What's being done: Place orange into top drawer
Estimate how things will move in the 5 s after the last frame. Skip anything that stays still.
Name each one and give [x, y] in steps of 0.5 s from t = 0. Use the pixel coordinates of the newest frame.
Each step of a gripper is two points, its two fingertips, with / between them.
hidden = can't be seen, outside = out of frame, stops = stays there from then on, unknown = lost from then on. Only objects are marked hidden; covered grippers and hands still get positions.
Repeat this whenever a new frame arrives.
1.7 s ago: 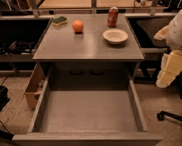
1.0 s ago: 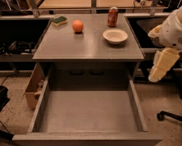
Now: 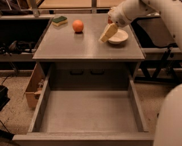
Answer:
orange: [78, 26] [78, 26] [78, 26] [78, 26] [78, 26] [78, 26] [76, 26] [75, 26] [73, 25] [70, 16] hidden
robot gripper with yellow fingers: [101, 41]/[107, 15] [95, 39]/[102, 16] [89, 36]/[96, 17] [82, 34]/[90, 18] [77, 34]/[83, 20] [73, 34]/[79, 21] [70, 32]/[75, 23] [69, 31]/[73, 24] [68, 30]/[71, 24] [65, 23]/[68, 16] outside

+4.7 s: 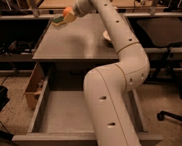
orange: [69, 13] hidden hidden hidden hidden [141, 38] [136, 49] [131, 54] [122, 74] [110, 91] [99, 102]
robot gripper with yellow fingers: [65, 21]/[67, 13] outside outside outside outside [130, 44]/[133, 35] [126, 55]/[129, 46] [122, 60]/[124, 51] [113, 80]/[115, 71] [103, 96]/[105, 88] [93, 106]/[95, 100]

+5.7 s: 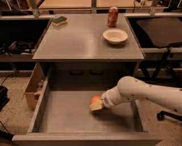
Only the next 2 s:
orange: [97, 103] [97, 103] [93, 107] [89, 112] [84, 115]
robot gripper with yellow fingers: [91, 108]/[93, 101] [90, 108]/[93, 101] [87, 110]/[92, 98] [85, 110]/[92, 93] [86, 107]/[94, 88]

